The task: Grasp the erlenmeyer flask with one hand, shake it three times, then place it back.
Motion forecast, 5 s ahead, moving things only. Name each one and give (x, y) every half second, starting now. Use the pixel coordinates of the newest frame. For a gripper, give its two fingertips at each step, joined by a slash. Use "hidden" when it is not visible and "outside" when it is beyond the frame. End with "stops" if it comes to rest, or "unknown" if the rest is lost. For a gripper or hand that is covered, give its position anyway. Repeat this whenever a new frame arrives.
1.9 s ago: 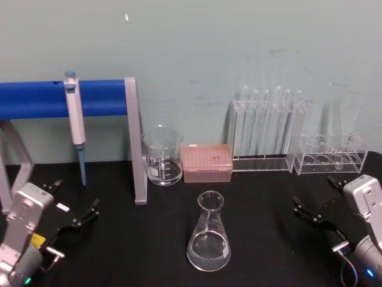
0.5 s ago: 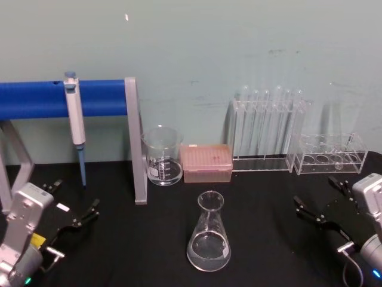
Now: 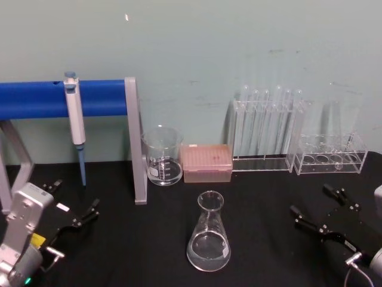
robot's right gripper: (296, 212)/(328, 191) (271, 223)/(298, 198) (243, 230)/(267, 201) (227, 231)/(249, 203) (217, 229)/(238, 202) (208, 228)/(228, 200) (202, 226)/(223, 199) (199, 224)/(219, 198) stops

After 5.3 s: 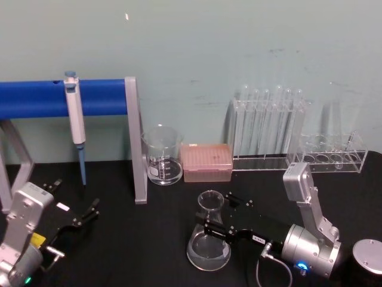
glass erlenmeyer flask: (209, 233) (209, 233) (209, 232) (211, 227) (213, 219) (220, 201) (225, 193) (223, 194) (206, 202) (188, 213) (190, 208)
robot's right gripper: (200, 219)/(217, 198) (204, 214)/(214, 202) (204, 214)/(214, 202) (205, 214)/(215, 202) (209, 200)/(219, 188) (218, 181)/(229, 170) (224, 173)/(235, 163) (224, 173)/(236, 163) (205, 183)/(216, 172) (179, 200)/(189, 186) (187, 190)/(198, 177)

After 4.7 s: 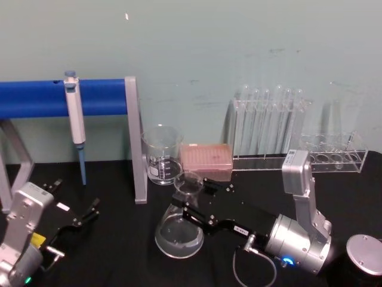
glass erlenmeyer flask: (181, 218) (202, 201) (246, 182) (277, 175) (272, 177) (253, 183) (215, 198) (192, 210) (197, 207) (235, 188) (274, 174)
robot's right gripper: (178, 199)/(189, 185) (200, 182)/(212, 170) (248, 161)/(262, 153) (286, 154)/(300, 147) (286, 155)/(301, 148) (255, 162)/(269, 153) (214, 178)/(226, 167) (188, 192)/(200, 179) (190, 190)/(201, 176) (232, 167)/(245, 157) (279, 153)/(294, 145)

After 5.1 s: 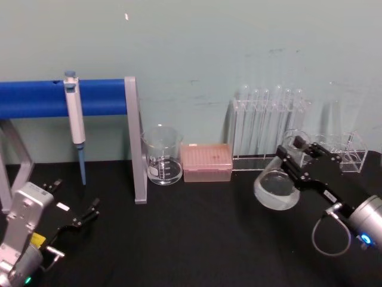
glass erlenmeyer flask: (282, 172) (281, 174) (251, 184) (223, 195) (211, 202) (209, 202) (207, 205) (206, 215) (206, 224) (205, 228) (204, 229)
robot's right gripper: (285, 152)/(300, 145) (285, 153)/(299, 146) (249, 164)/(263, 155) (217, 178)/(229, 167) (208, 183)/(220, 171) (206, 182)/(218, 171) (204, 186)/(215, 175) (201, 196)/(212, 185) (200, 206)/(210, 195) (199, 210)/(209, 198) (198, 212)/(208, 201)

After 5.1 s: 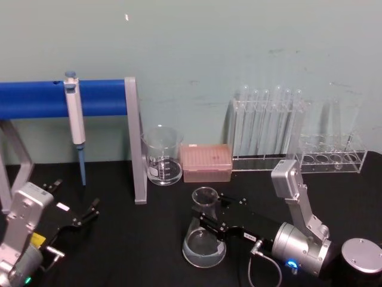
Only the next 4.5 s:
robot's right gripper: (198, 212)/(208, 201) (197, 213)/(208, 201) (197, 215)/(209, 202) (192, 220)/(213, 197) (192, 221)/(214, 196) (193, 222)/(215, 197) (206, 231)/(229, 206) (243, 219)/(269, 199) (271, 196)/(303, 182) (275, 201)/(308, 189)

